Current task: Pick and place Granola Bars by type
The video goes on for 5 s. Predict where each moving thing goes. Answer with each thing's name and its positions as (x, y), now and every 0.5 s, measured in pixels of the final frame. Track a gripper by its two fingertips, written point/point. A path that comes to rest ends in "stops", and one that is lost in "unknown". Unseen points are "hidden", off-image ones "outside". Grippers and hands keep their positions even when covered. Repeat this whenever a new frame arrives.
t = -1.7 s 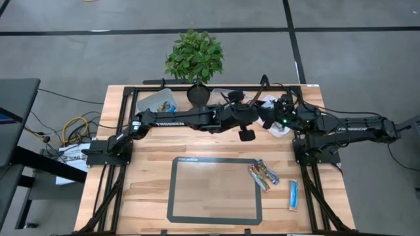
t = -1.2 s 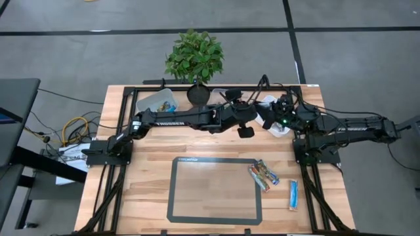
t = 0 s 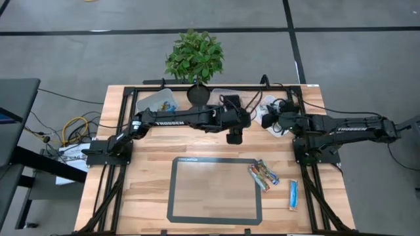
robot's left gripper: (243, 108)/(244, 121) (238, 126)/(236, 139) (238, 134)/(237, 146) (222, 135)/(222, 147) (187, 137)/(187, 149) (173, 138)/(172, 149) (169, 138)/(168, 149) stops
robot's right gripper: (268, 106)/(271, 105) (276, 112)/(279, 111) (271, 116)/(280, 113) (257, 121)/(268, 113) (252, 123)/(260, 115) (250, 122)/(258, 114) (249, 125)/(256, 118) (248, 138)/(251, 130) (255, 162)/(259, 155) (265, 176)/(271, 167) (268, 175)/(274, 164)

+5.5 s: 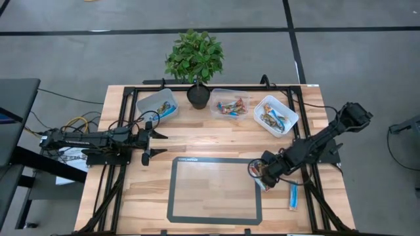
brown and dark blue granola bar: (267, 172) (259, 164) (247, 153) (223, 139) (207, 133) (196, 132) (185, 131) (175, 127) (165, 118) (155, 110) (149, 106)
robot's left gripper: (168, 138)/(168, 150) (168, 138)/(168, 150) (168, 138)/(168, 150) (168, 138)/(168, 150) (168, 134)/(166, 144) (173, 126)/(173, 136) (176, 120)/(177, 131) (176, 122)/(176, 127) (174, 118)/(175, 118) (153, 101)/(154, 101) (147, 100)/(153, 103)
robot's right gripper: (268, 173)/(272, 166) (259, 165)/(260, 164) (247, 153)/(248, 153) (221, 139)/(221, 139) (209, 132)/(209, 132) (186, 131)/(186, 131) (180, 132)/(180, 132) (180, 131)/(180, 131) (186, 126)/(188, 120) (193, 125)/(197, 115) (193, 125)/(197, 115)

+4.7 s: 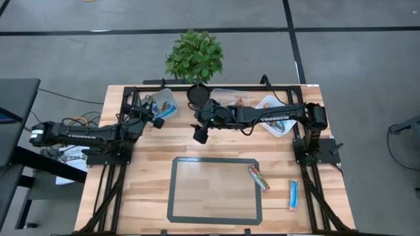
red and green granola bar: (259, 178) (259, 178) (259, 178) (259, 178) (259, 178) (259, 178) (257, 175) (249, 161) (240, 147) (234, 132) (236, 111)
robot's left gripper: (151, 101)/(153, 102) (145, 99)/(154, 103) (155, 104)/(164, 109) (168, 128)/(169, 137) (167, 140)/(165, 150) stops
robot's right gripper: (193, 125)/(197, 115) (193, 126)/(197, 115) (200, 129)/(204, 119) (222, 141)/(225, 131) (240, 157)/(246, 149) (256, 170)/(263, 163) (258, 181)/(265, 173) (258, 182)/(262, 176) (252, 172)/(252, 172) (229, 130)/(229, 130) (231, 101)/(232, 101)

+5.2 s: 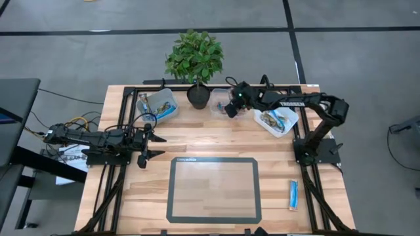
light blue granola bar: (293, 195) (293, 195) (293, 195) (293, 195) (293, 195) (293, 195) hidden (292, 195) (289, 194) hidden (261, 127)
robot's right gripper: (233, 102)/(234, 101) (229, 106)/(234, 100) (229, 136)/(234, 129) (251, 164)/(259, 155) (271, 180)/(283, 176) (283, 191)/(297, 191) (285, 191)/(297, 191) (288, 192)/(299, 191) (286, 191)/(287, 191) (251, 168)/(252, 167) (253, 132)/(254, 131)

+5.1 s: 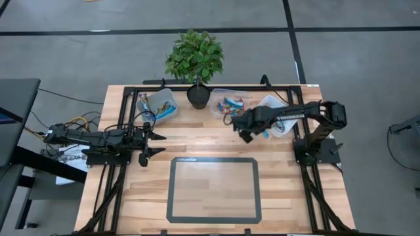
light blue granola bar: (261, 127) (270, 115) hidden hidden (268, 117) stops
robot's right gripper: (258, 128)/(259, 127) (269, 111)/(270, 110) (268, 115)/(275, 111) (245, 130)/(248, 122) (250, 141)/(250, 132) (255, 144)/(254, 135) (257, 141)/(258, 132) (258, 137)/(259, 128) stops

